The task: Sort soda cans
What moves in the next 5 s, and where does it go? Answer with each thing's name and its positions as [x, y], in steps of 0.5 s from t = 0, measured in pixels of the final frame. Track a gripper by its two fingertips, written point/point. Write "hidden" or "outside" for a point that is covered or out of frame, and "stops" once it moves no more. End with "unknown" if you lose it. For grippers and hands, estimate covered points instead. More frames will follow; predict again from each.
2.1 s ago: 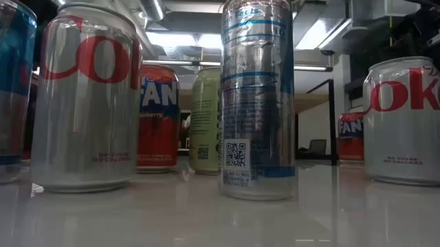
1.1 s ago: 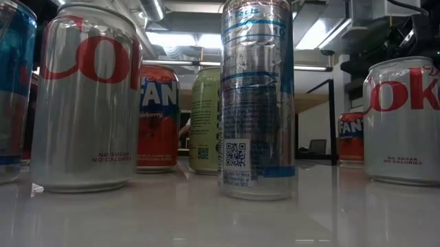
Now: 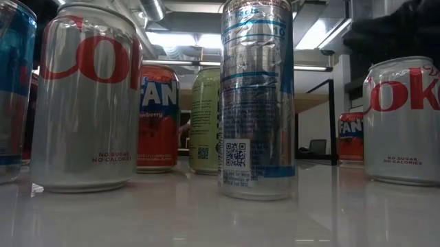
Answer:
red Fanta can: [353, 139] [353, 139] [353, 139] [353, 139] [353, 139] [353, 139] [353, 139] [351, 139] [350, 138] [349, 129] [347, 97]
robot's left gripper: [102, 46]/[102, 46] [104, 28]/[104, 28] stops
robot's right gripper: [351, 24]/[343, 40] outside/[346, 8] [338, 8]/[347, 18] [341, 52]/[342, 56] [342, 86]/[343, 92] [351, 107]/[350, 112] [347, 128]/[347, 129] [345, 128]/[345, 129] [344, 128]/[344, 129] [342, 117]/[343, 118] [343, 83]/[344, 85]

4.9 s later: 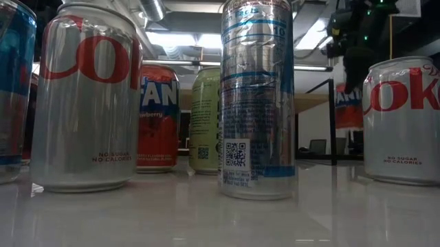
red Fanta can: [349, 106] [340, 60] [306, 40] [289, 69] stops
robot's left gripper: [104, 28]/[104, 28] [105, 28]/[105, 28] [110, 32]/[110, 32] [110, 32]/[110, 32] [110, 32]/[110, 32] [110, 32]/[110, 32] [110, 32]/[110, 32] [110, 31]/[110, 31] [110, 17]/[110, 17] [115, 13]/outside outside
robot's right gripper: [344, 91]/[344, 93] [338, 46]/[339, 49] [308, 25]/[305, 33] [287, 59]/[285, 63] [287, 72]/[286, 75] [286, 72]/[286, 75] [287, 72]/[286, 75] [292, 62]/[291, 64] [308, 15]/[307, 28] outside outside/[323, 26]

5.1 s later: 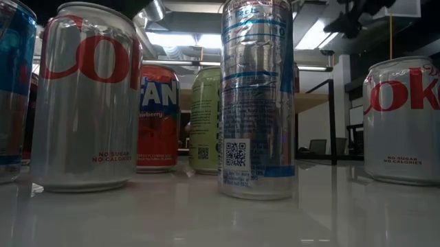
robot's left gripper: outside [186, 17]/[185, 3] [163, 50]/[163, 41] [160, 72]/[160, 67] [162, 73]/[162, 68] [160, 76]/[160, 67] [156, 79]/[155, 72] [156, 101]/[153, 101] [155, 108]/[156, 109] [162, 100]/[164, 99] [191, 50]/[199, 43]
robot's right gripper: [337, 4]/[324, 33] [335, 15]/[322, 42] stops

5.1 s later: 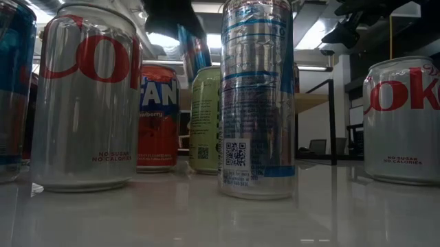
slim blue Red Bull can: [196, 54] [190, 38] [178, 59] [174, 71] stops
robot's left gripper: [194, 42]/[201, 35] [188, 30]/[195, 25] [177, 54]/[184, 51] [175, 73]/[181, 71] [173, 75]/[180, 73] [172, 76]/[180, 74] [173, 75]/[180, 73] [174, 75]/[183, 72] [172, 69]/[181, 65] [160, 45]/[168, 39] [113, 67]/[121, 63]

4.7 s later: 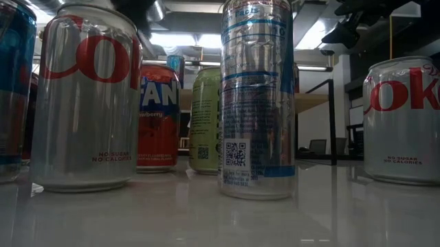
robot's left gripper: [141, 48]/[148, 41] [105, 83]/[112, 82] [108, 95]/[114, 96] [103, 111]/[110, 112] [99, 122]/[106, 125] [101, 122]/[110, 125] [94, 107]/[100, 108] [95, 59]/[100, 55] [148, 23]/[154, 7] [217, 42]/[221, 33] [217, 64]/[222, 60]

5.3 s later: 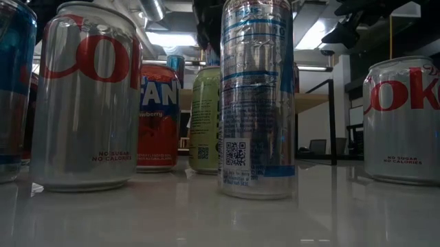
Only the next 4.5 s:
robot's left gripper: [218, 64]/[223, 59] [221, 60]/[226, 54] [218, 35]/[223, 26] outside [161, 21]/[160, 5] [149, 59]/[147, 46] [151, 70]/[149, 57] stops
robot's right gripper: [335, 15]/[322, 41] [335, 15]/[322, 41] [334, 15]/[321, 42] [334, 6]/[319, 34] outside/[295, 14] outside outside/[211, 19] [211, 29]/[213, 42] [212, 48]/[214, 58] [214, 54]/[215, 62]

